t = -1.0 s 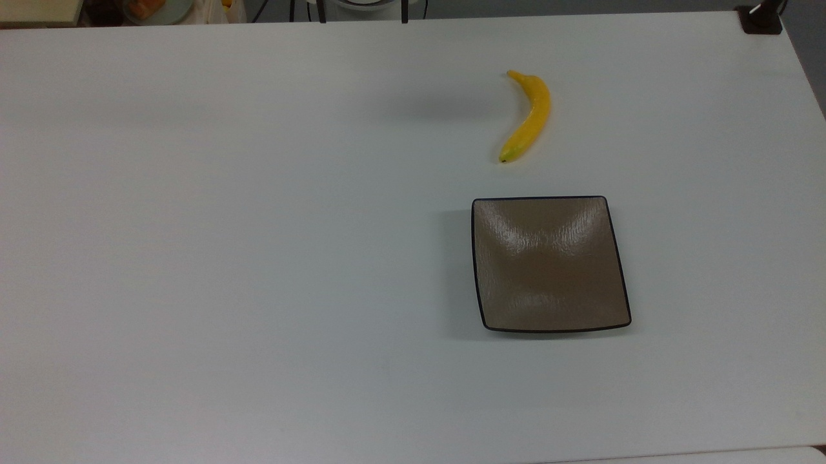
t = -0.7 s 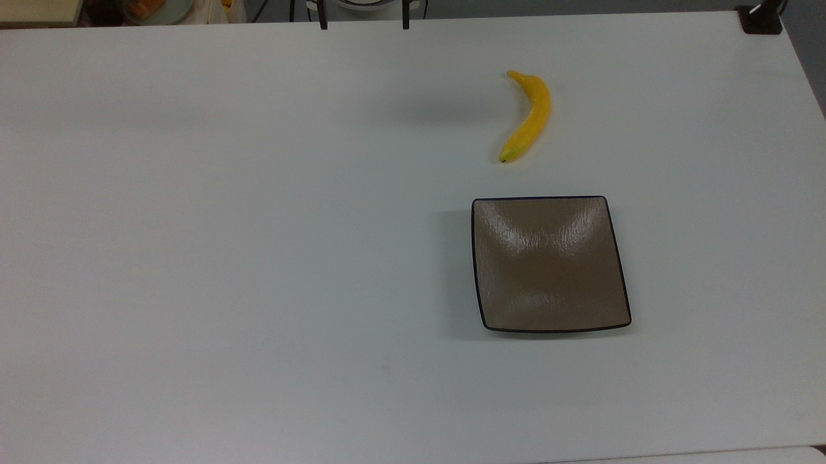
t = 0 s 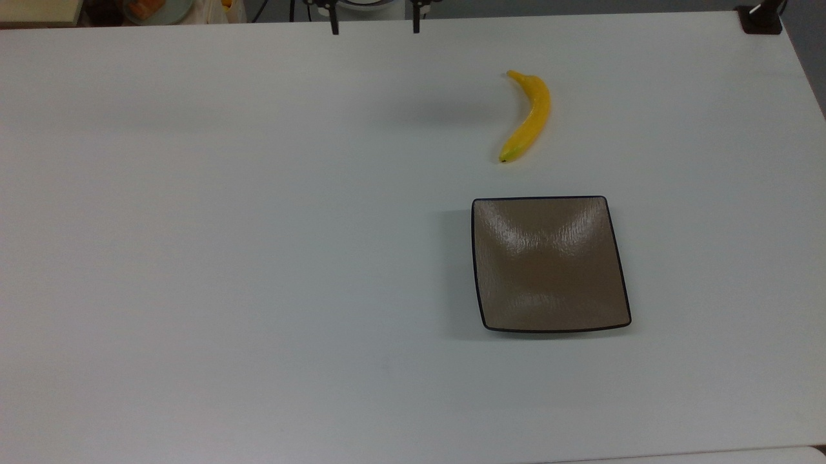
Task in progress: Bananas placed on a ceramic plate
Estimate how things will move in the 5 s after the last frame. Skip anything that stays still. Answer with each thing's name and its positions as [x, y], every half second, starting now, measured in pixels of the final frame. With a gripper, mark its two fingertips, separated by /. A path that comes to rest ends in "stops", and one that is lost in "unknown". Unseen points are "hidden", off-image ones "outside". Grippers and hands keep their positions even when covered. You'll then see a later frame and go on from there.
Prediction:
gripper: [343, 30]/[415, 29] [442, 5]/[514, 1] outside [551, 36]/[611, 39] [531, 78]/[585, 82] [516, 104]/[568, 110] [510, 112]/[558, 119] [512, 115]/[554, 122] [515, 119]/[550, 124] [524, 122]/[541, 124] [530, 113]/[547, 116]

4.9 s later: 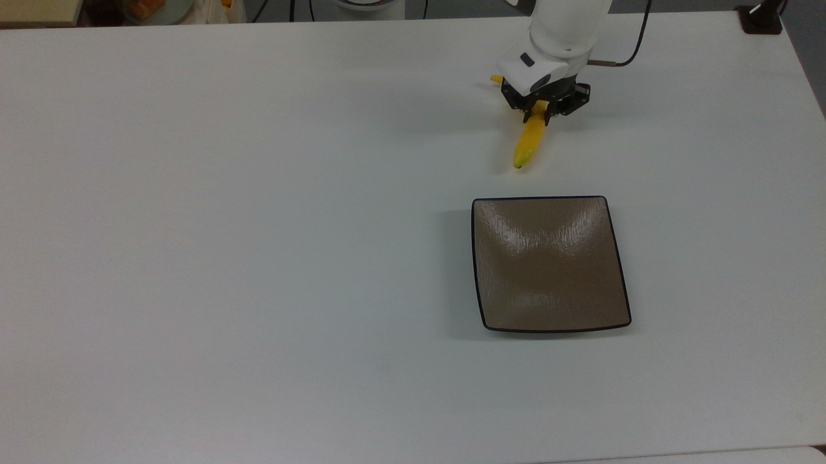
yellow banana: [534, 117] [530, 82] [516, 80] [511, 124] [529, 189] [554, 232] [556, 258] [556, 273] [560, 283] [552, 278] [552, 278]
gripper: [528, 119]/[545, 121] [523, 83]/[541, 85] [505, 79]/[525, 82] [494, 127]/[515, 130] [520, 200]/[542, 203] [553, 237]/[575, 241] [553, 264]/[574, 269] [554, 280]/[574, 285] [545, 283]/[581, 292] [533, 269]/[594, 283] [468, 135]/[533, 158]

